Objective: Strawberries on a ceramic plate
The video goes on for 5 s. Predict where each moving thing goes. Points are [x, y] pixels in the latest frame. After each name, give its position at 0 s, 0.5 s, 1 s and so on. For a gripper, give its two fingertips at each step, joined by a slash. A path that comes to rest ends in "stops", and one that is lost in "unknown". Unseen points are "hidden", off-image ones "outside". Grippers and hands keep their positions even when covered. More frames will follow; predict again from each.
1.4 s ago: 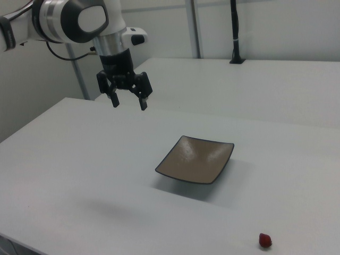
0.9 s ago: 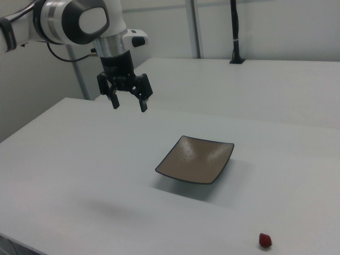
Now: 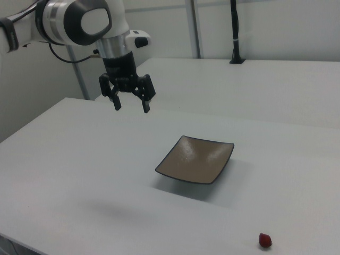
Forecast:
gripper: [147, 112]/[120, 110] [161, 117]/[132, 117] [181, 127]/[150, 128] [204, 135]/[172, 138] [218, 150]/[185, 153] [231, 168]/[197, 171] [249, 186]/[215, 190] [260, 196]/[226, 201] [272, 213]/[239, 219] [275, 223]/[242, 230] [279, 234]/[252, 242]

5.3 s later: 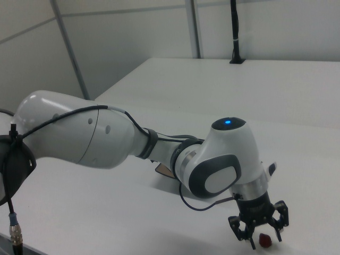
red strawberry: [265, 240] [265, 240] [265, 240] [264, 235] [259, 221] [247, 198] [224, 168] [212, 159] [201, 150] [196, 149] [196, 156]
gripper: [279, 239]/[256, 246] [277, 242]/[257, 248] [275, 243]/[258, 248] [273, 244]/[262, 248] [271, 240]/[260, 243] [252, 201]/[240, 202] [223, 166]/[212, 165] [201, 148]/[192, 147] [202, 147]/[193, 146] [201, 155]/[193, 154] [201, 162]/[193, 161]

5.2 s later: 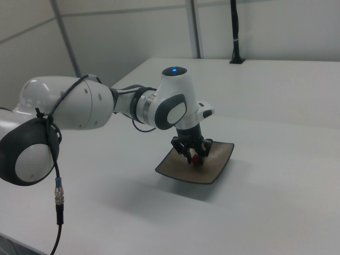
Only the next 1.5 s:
gripper: [202, 163]/[191, 162] [208, 159]/[184, 157] [198, 138]/[172, 136] [161, 116]/[134, 115]

